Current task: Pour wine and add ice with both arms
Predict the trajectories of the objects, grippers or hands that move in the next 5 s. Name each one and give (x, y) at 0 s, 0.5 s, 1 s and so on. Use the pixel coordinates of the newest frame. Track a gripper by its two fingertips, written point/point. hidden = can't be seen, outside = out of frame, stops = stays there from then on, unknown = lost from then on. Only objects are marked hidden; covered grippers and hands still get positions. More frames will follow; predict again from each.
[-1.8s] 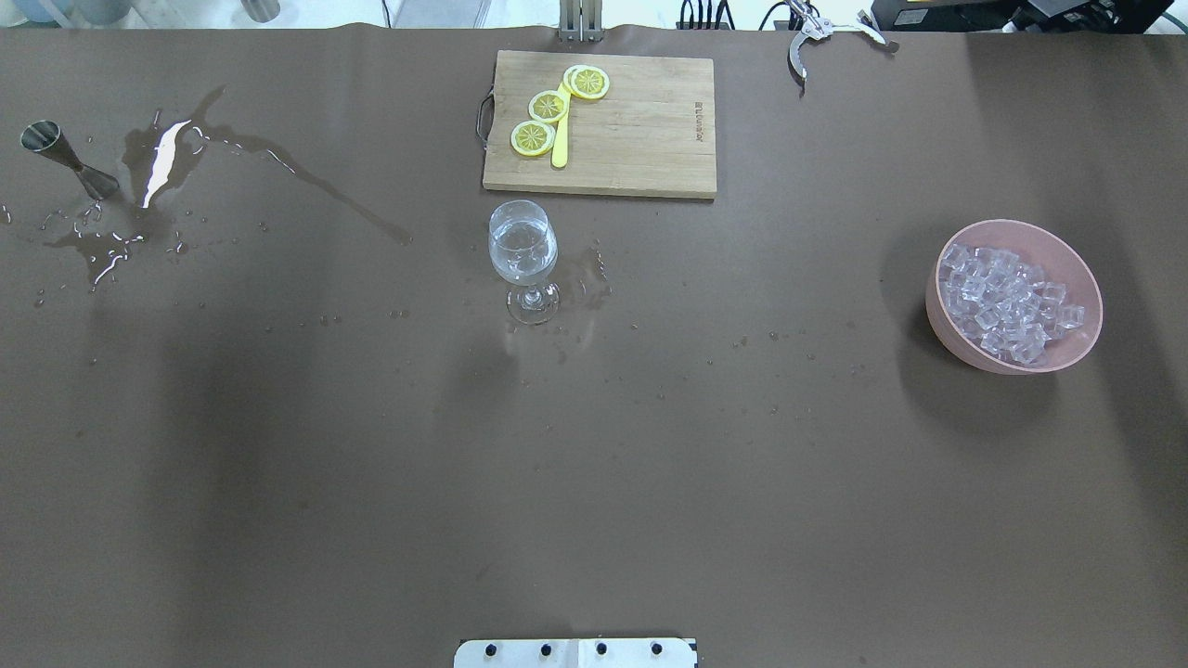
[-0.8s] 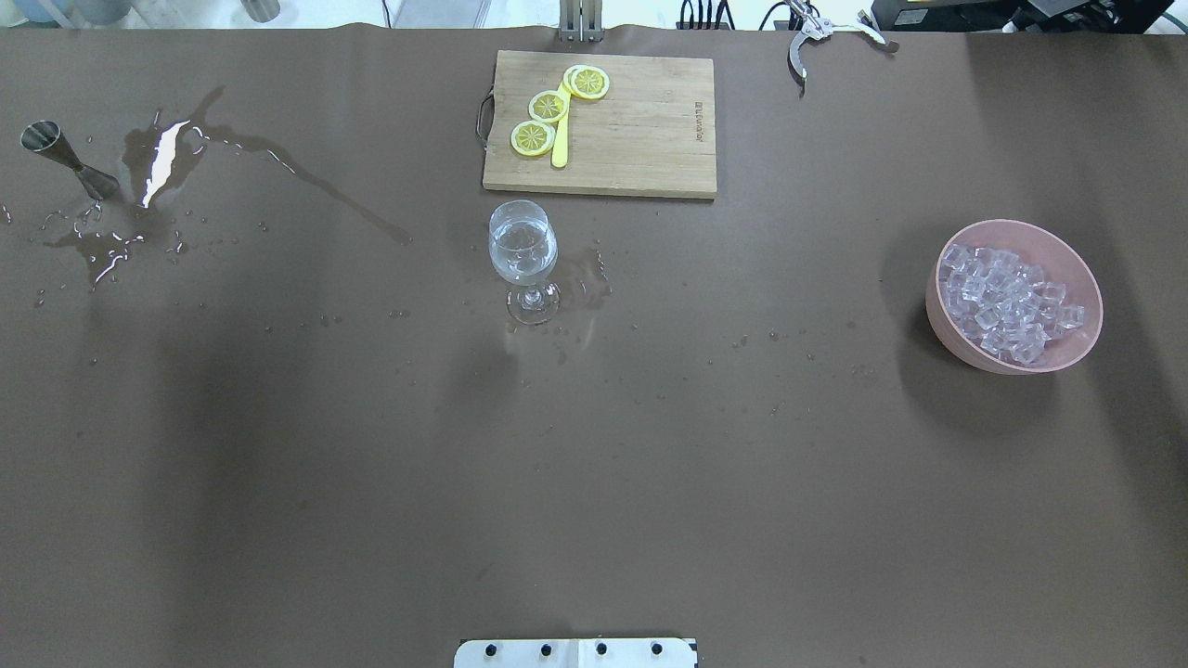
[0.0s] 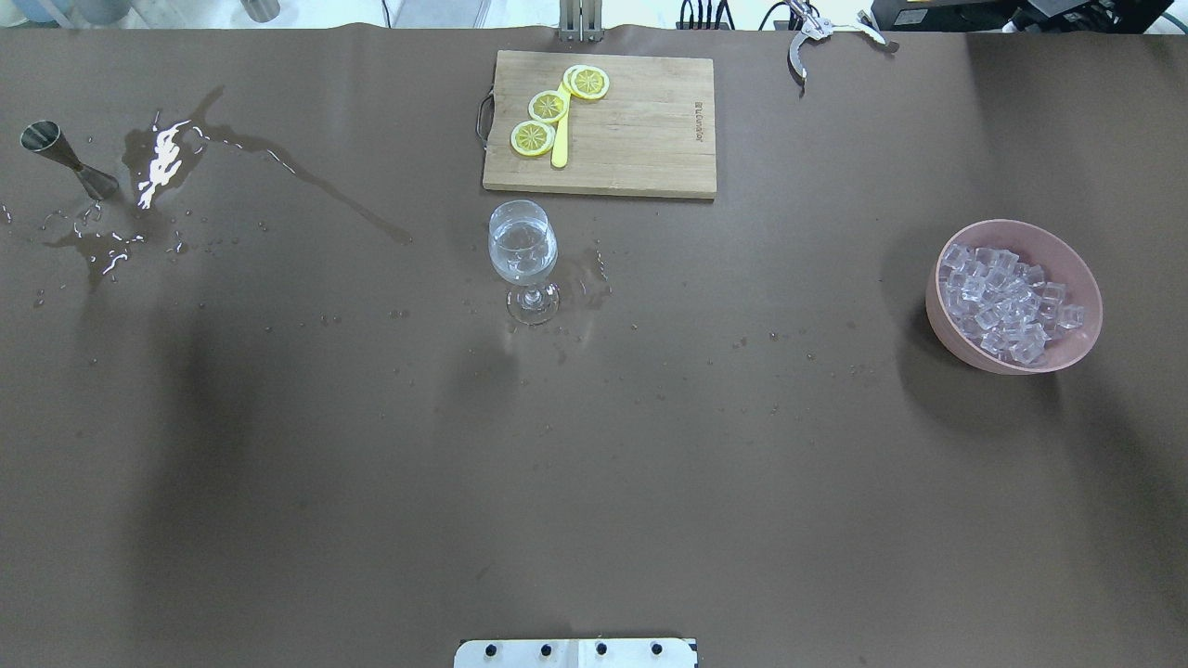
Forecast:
robot's left gripper: outside outside/(58, 172) (2, 165)/(71, 166) (21, 156)/(88, 157) (22, 167)/(89, 168) (51, 176)/(114, 178) (57, 179)/(116, 181) (49, 174)/(103, 175) (51, 171)/(93, 171) stops
robot's right gripper: outside (1117, 188)/outside (1060, 215)/(1141, 239) (1036, 228)/(1114, 251) (1004, 219)/(1079, 244) (1005, 234)/(1079, 259) (998, 251)/(1069, 276) (1000, 259)/(1070, 284) (990, 275)/(1058, 302) (980, 279)/(1045, 306) (982, 281)/(1042, 306)

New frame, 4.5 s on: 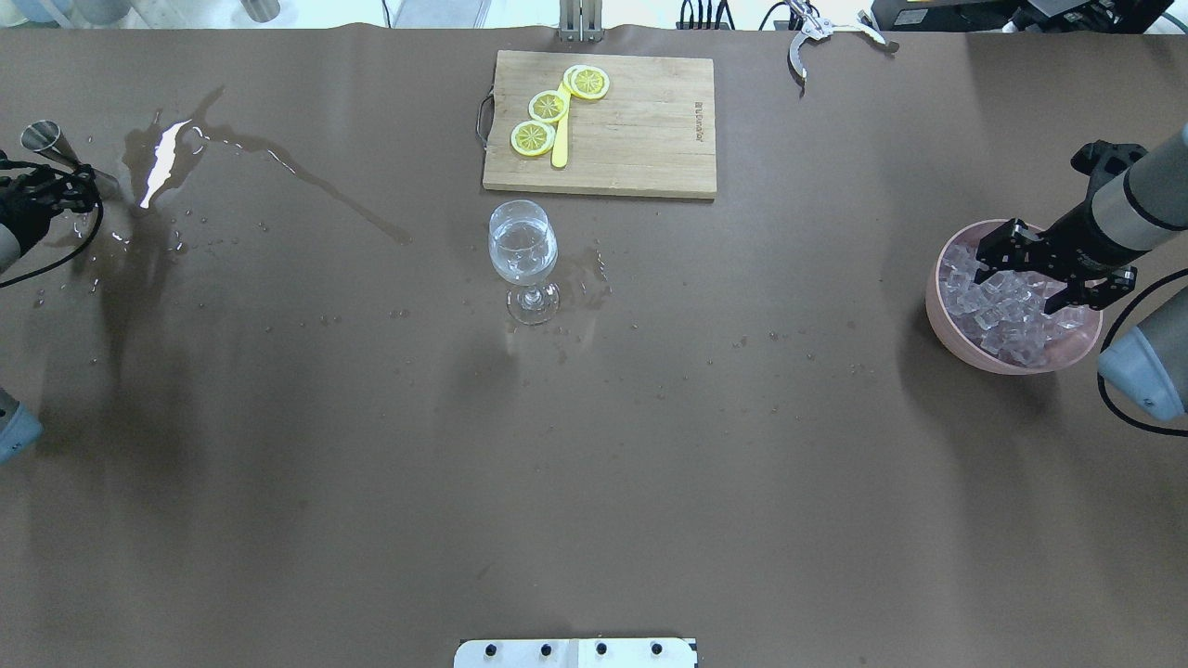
steel double-cone jigger: (71, 161) (71, 161) (71, 161) (71, 161) (72, 160) (71, 158) (67, 151) (56, 138) (32, 75) hidden hidden
clear ice cube: (1023, 308) (1023, 308) (1023, 308) (1023, 308) (1023, 308) (1022, 308) (1021, 308) (1016, 301) (1025, 286) (1041, 266) (1056, 242)
robot's left gripper: (54, 171)/(92, 171) (58, 166)/(97, 166) (61, 165)/(99, 165) (59, 161)/(93, 161) (66, 153)/(95, 152) (71, 148)/(92, 148) (72, 147)/(87, 147) (66, 139)/(81, 138) (38, 70)/(54, 69) outside outside
robot's right gripper: (980, 279)/(1046, 306) (981, 281)/(1042, 306) (992, 290)/(1050, 314) (996, 295)/(1052, 318) (999, 301)/(1047, 320) (998, 306)/(1039, 322) (999, 306)/(1031, 319) (991, 298)/(1023, 311) (1003, 283)/(1035, 297) (1021, 259)/(1053, 274) (1028, 236)/(1061, 249)

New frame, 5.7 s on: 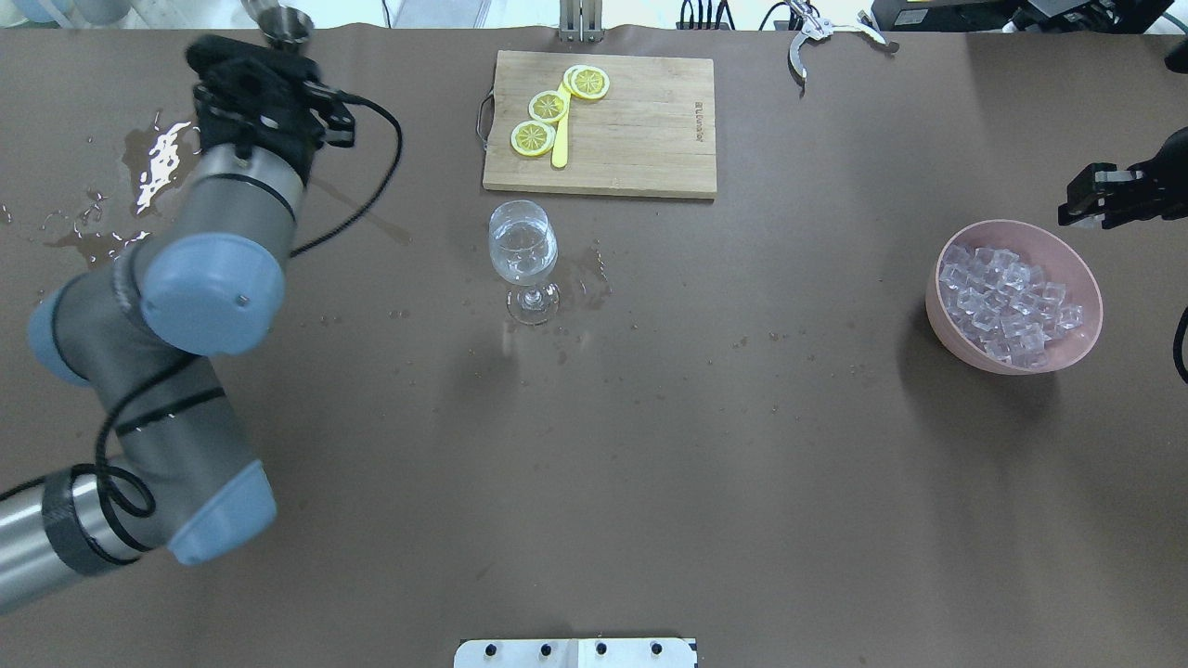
steel double-cone jigger: (280, 54) (383, 146) (422, 194) (428, 197) (435, 199) (441, 203) stops
clear ice cube: (1086, 219) (1098, 208) (1103, 204) (1105, 202) (1109, 198) (1115, 194) (1122, 190) (1123, 187) (1128, 187) stops
robot's left gripper: (282, 63)/(303, 69) (402, 162)/(421, 169) (414, 192)/(432, 199) (423, 191)/(441, 199) (428, 191)/(445, 200) (434, 195)/(450, 204) (437, 195)/(451, 205) (425, 197)/(438, 207) (429, 194)/(441, 205) (422, 194)/(432, 205) (415, 194)/(424, 206)
robot's right gripper: (1063, 216)/(1101, 219) (1078, 206)/(1117, 205) (1079, 202)/(1118, 200) (1082, 199)/(1121, 196) (1087, 195)/(1126, 192) (1092, 191)/(1132, 187) (1100, 187)/(1140, 183) (1101, 184)/(1141, 179) (1106, 184)/(1146, 179) stops

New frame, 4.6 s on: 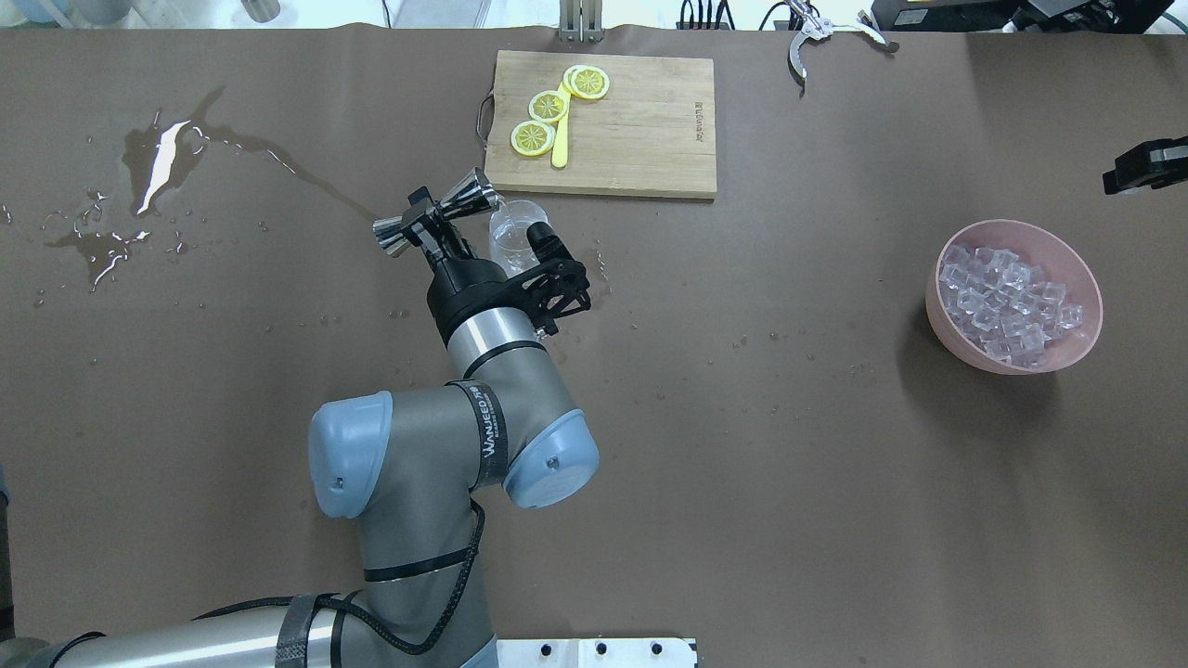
steel double-cone jigger: (436, 213) (441, 207) (447, 202) (434, 184) (414, 165) hidden hidden (124, 89) (105, 130) (81, 159) (57, 172)
clear ice cube: (1132, 187) (1135, 187) (1137, 186) (1137, 185) (1107, 182) (1028, 179) (933, 188) (856, 176) (786, 150) (703, 130) (618, 105)
robot's left gripper: (420, 194)/(430, 206) (413, 194)/(423, 206) (419, 188)/(428, 200) (429, 170)/(444, 182) (370, 142)/(390, 152) (242, 84)/(264, 92) (164, 74)/(184, 80) (144, 107)/(161, 112) (117, 132)/(133, 137) (89, 155)/(105, 160) (58, 168)/(74, 172)
robot's right gripper: (1110, 183)/(1150, 178) (1113, 183)/(1153, 178) (1116, 184)/(1156, 179) (1118, 184)/(1159, 178) (1104, 178)/(1145, 172) (1010, 167)/(1055, 164) (905, 191)/(949, 189) (830, 182)/(873, 180) (757, 155)/(801, 153) (676, 142)/(719, 139) (588, 116)/(631, 113)

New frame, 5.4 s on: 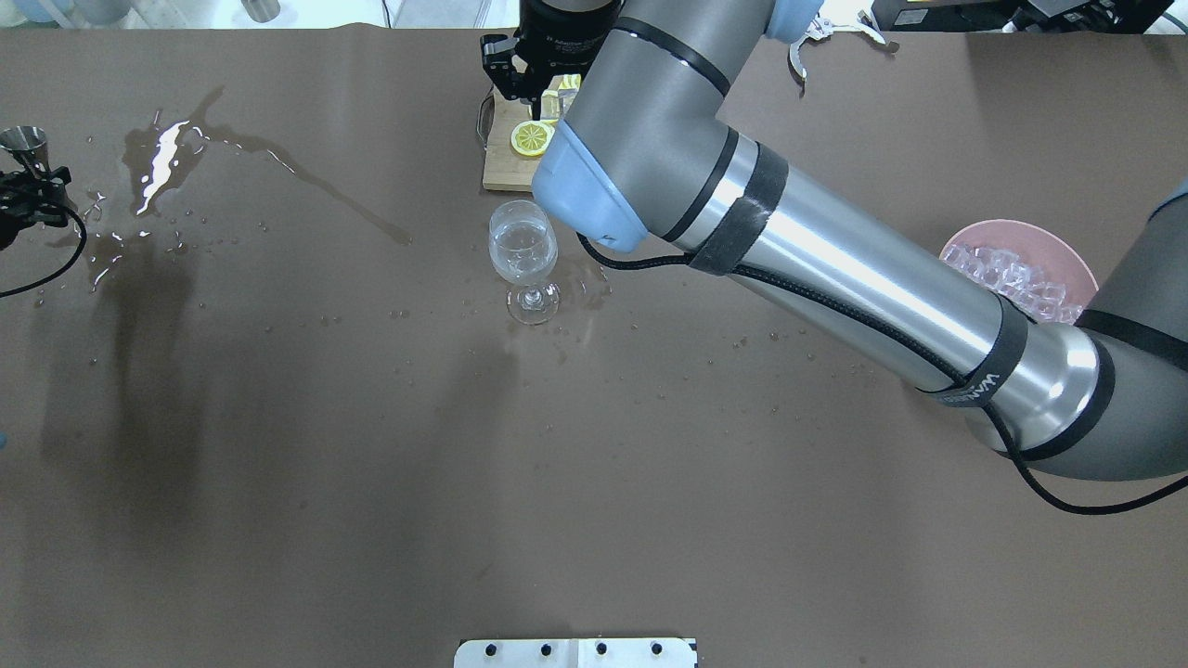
steel double-cone jigger: (50, 174) (59, 181) (71, 190) (83, 200) (85, 205) (89, 206) (109, 192) (117, 184) stops
clear ice cube: (561, 104) (527, 143) (516, 185) (518, 206) (518, 212) (518, 217) (519, 232) (522, 242) stops
robot's left gripper: (52, 169)/(68, 173) (63, 176)/(78, 180) (74, 186)/(89, 190) (85, 198)/(100, 203) (87, 201)/(102, 206) (77, 207)/(104, 215) (72, 208)/(103, 218) (70, 195)/(103, 206) (4, 149)/(49, 162) outside outside
robot's right gripper: (539, 115)/(580, 111) (507, 157)/(548, 154) (497, 195)/(537, 192) (499, 210)/(539, 208) (499, 220)/(539, 220) (497, 222)/(540, 221) (490, 221)/(547, 220) (489, 210)/(560, 209) (571, 159)/(656, 160) (703, 116)/(788, 115) (861, 109)/(946, 107)

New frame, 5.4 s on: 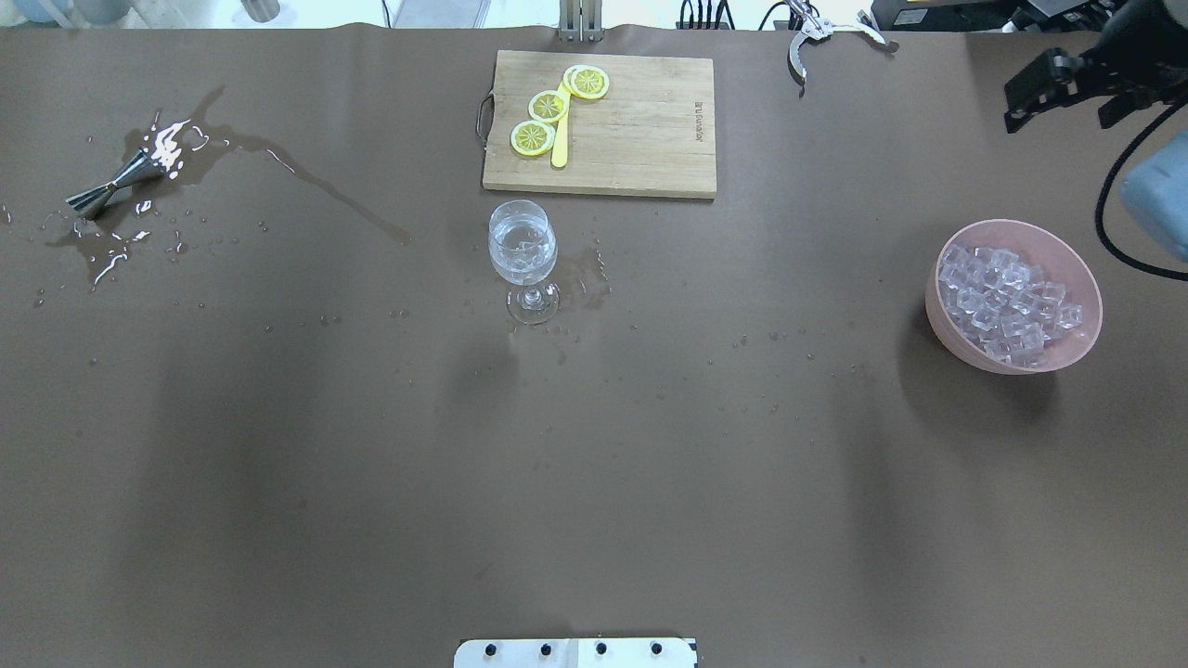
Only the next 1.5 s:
robot's right gripper: (1005, 126)/(1093, 120) (1163, 166)/outside outside outside

